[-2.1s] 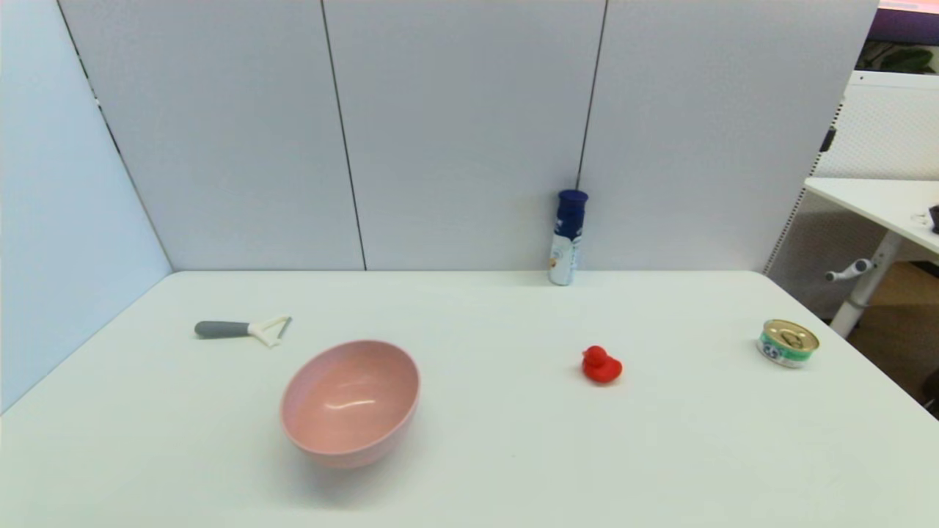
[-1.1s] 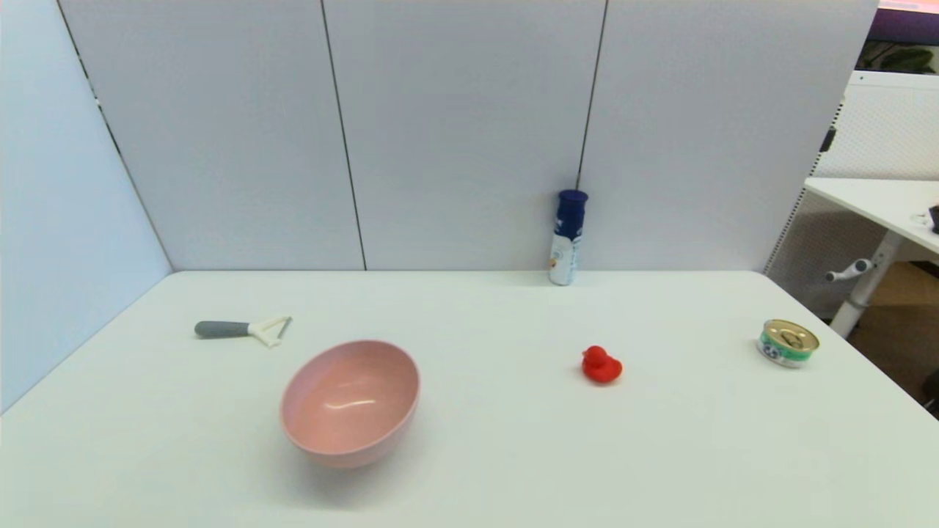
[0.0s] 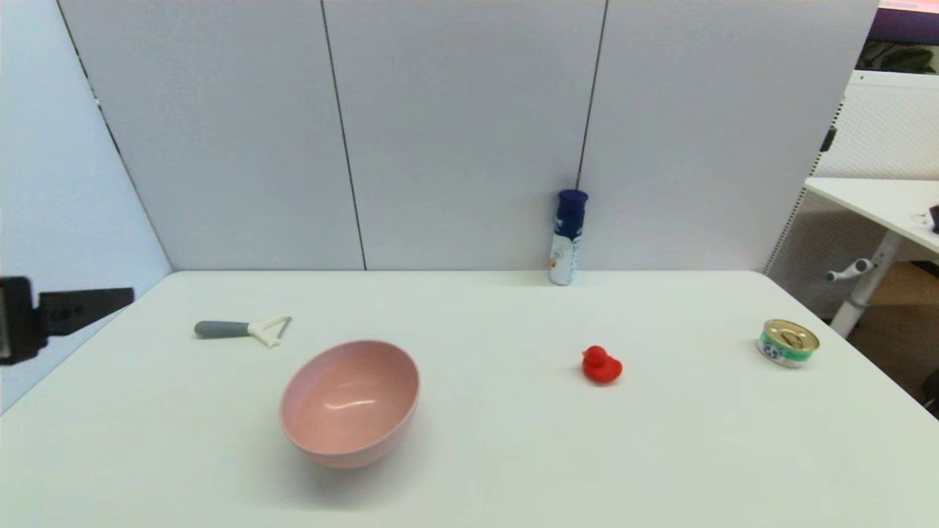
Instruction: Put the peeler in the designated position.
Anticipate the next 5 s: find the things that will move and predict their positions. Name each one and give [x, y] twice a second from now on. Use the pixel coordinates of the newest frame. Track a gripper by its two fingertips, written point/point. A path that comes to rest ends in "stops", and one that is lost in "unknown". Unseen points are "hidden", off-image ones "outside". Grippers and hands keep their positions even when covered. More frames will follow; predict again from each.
black robot gripper: [132, 296]/[126, 292] [249, 247]/[200, 238] [237, 266]/[177, 295] [234, 286]/[176, 314] [236, 297]/[186, 322] [229, 311]/[182, 343] [225, 319]/[178, 355] [226, 319]/[180, 356] [226, 320]/[182, 356] [225, 321]/[186, 355] [221, 324]/[194, 350]

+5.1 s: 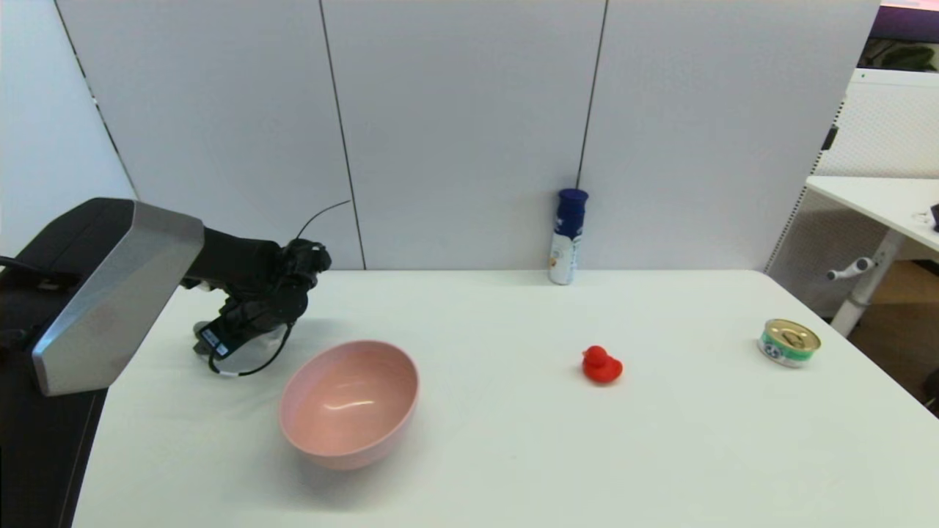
peeler with gray handle and white head: [242, 330] [232, 344] [235, 305] [239, 262] [267, 225] [320, 211] [377, 232] [426, 271] [464, 330] [482, 382] [478, 399]
black robot gripper: [220, 324]/[195, 349] [217, 328]/[205, 339] [230, 286]/[216, 293] [243, 241]/[228, 244] [276, 201]/[259, 202] [328, 184]/[311, 184] [384, 202]/[367, 202] [431, 238]/[414, 240] [472, 294]/[454, 295] [494, 343]/[476, 341] [489, 358]/[471, 356]

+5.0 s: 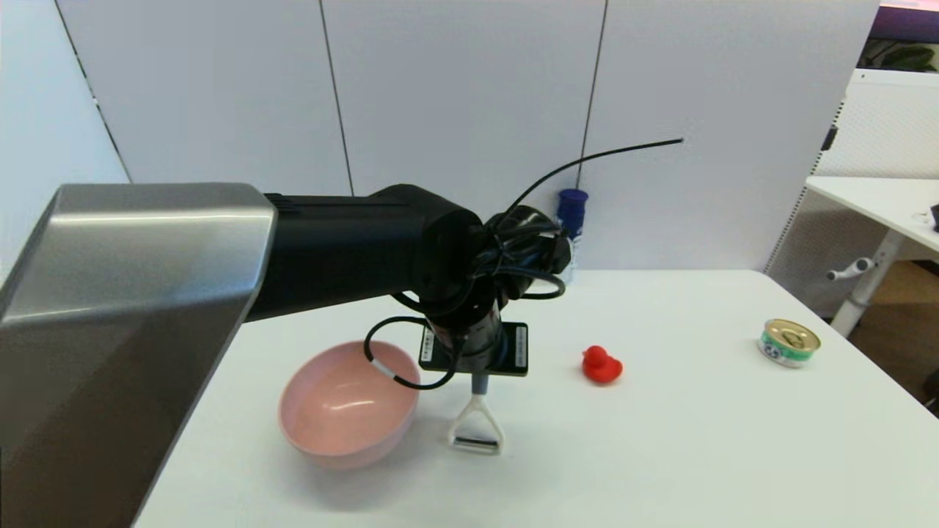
black robot gripper: [489, 358]/[471, 356] [489, 352]/[471, 352] [492, 351]/[464, 351] [496, 350]/[456, 350] [489, 324]/[432, 326] [454, 256]/[393, 261] [237, 239]/[212, 237] [122, 230]/[116, 224] outside outside [12, 479]/[6, 481]

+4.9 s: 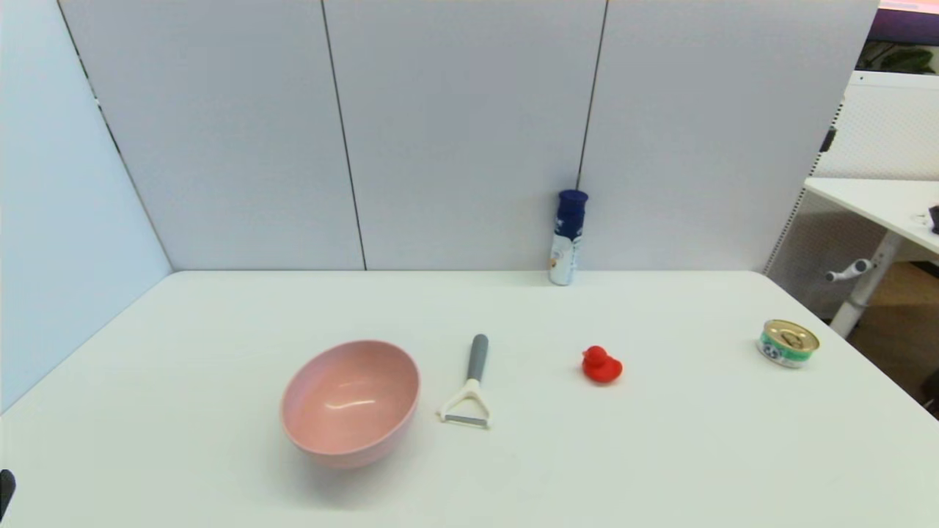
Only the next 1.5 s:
black robot gripper: [9, 474]/[3, 475] [26, 500]/[21, 505] outside outside

